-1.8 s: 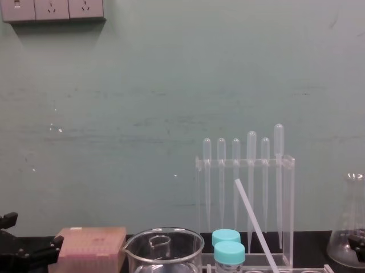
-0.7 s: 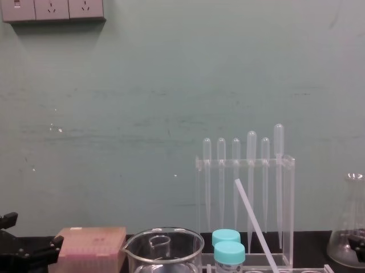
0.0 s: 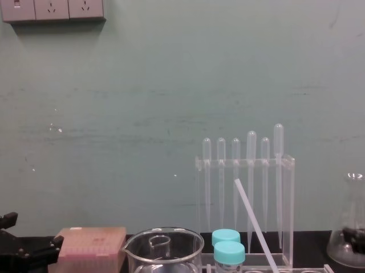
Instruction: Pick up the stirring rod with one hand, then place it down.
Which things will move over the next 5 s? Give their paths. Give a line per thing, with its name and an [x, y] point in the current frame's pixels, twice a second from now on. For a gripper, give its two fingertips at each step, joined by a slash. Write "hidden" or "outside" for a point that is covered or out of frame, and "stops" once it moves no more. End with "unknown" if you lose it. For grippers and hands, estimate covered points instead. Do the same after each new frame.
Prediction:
white stirring rod: [266, 249] [266, 249] [266, 249] [266, 249] [266, 249] [266, 249] [265, 238] [265, 222] [278, 179] [281, 89] [283, 89]
right black gripper: [353, 246]/[345, 234] [282, 197]/[315, 191] [252, 206]/[285, 195] [223, 214]/[255, 199] [222, 213]/[245, 202] [228, 210]/[240, 204] [234, 196]/[241, 193] [240, 175]/[246, 171] [258, 129]/[264, 125] [269, 38]/[275, 35] [271, 38]/[277, 35]

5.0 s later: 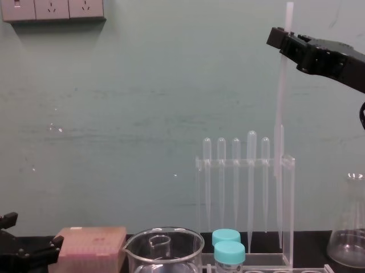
white stirring rod: [283, 89] [283, 93] [284, 96] [285, 100] [284, 101] [283, 105] [285, 140] [286, 189] [276, 201] [275, 221] [273, 236]
right black gripper: [271, 38]/[277, 35] [271, 41]/[278, 38] [272, 45]/[278, 42] [272, 49]/[278, 46] [271, 49]/[278, 46] [271, 54]/[277, 51] [270, 91]/[276, 88] [267, 140]/[274, 137] [258, 152]/[265, 150] [257, 174]/[263, 171] [254, 190]/[260, 187]

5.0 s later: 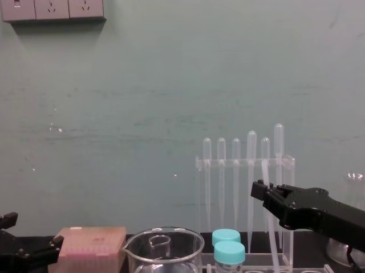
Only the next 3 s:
white stirring rod: [273, 236] [273, 241] [269, 246] [266, 250] stops
right black gripper: [254, 190]/[260, 187] [254, 193]/[261, 189] [246, 194]/[264, 187] [267, 195]/[299, 186] [324, 220]/[355, 210] [348, 253]/[364, 241] [347, 251]/[364, 240]

